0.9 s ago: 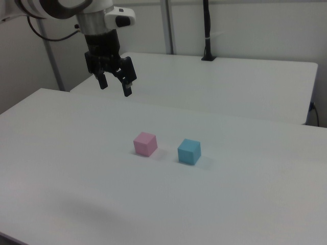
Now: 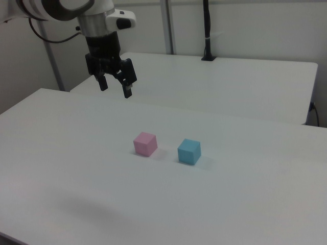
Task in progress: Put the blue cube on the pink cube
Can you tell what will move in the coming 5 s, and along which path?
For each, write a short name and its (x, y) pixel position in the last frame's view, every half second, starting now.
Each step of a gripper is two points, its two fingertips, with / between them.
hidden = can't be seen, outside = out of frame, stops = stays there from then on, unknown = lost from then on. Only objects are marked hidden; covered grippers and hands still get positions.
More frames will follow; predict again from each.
blue cube: (190, 152) (190, 152) (190, 152) (190, 152) (190, 152) (190, 152) (190, 151) (190, 151) (191, 150) (163, 136) (145, 128)
gripper: (128, 96)/(106, 90) (128, 96)/(106, 90) (138, 100)/(111, 98) (168, 111)/(141, 110) (190, 129)/(166, 126) (197, 142)/(175, 138) (194, 148)/(172, 143) (198, 149)/(178, 146) (197, 152)/(184, 149) (170, 129)/(157, 127) (150, 133)/(138, 130)

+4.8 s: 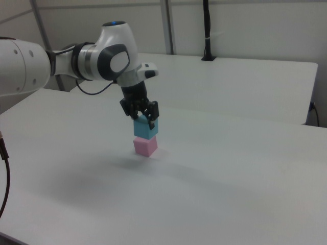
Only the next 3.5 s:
blue cube: (146, 127) (145, 129) (145, 132) stops
gripper: (153, 128)/(140, 126) (150, 133)/(139, 131) (152, 134)/(139, 131) (153, 134)/(136, 131) (153, 117)/(136, 113) (124, 106)/(107, 101) (110, 98)/(92, 93) (129, 96)/(107, 93)

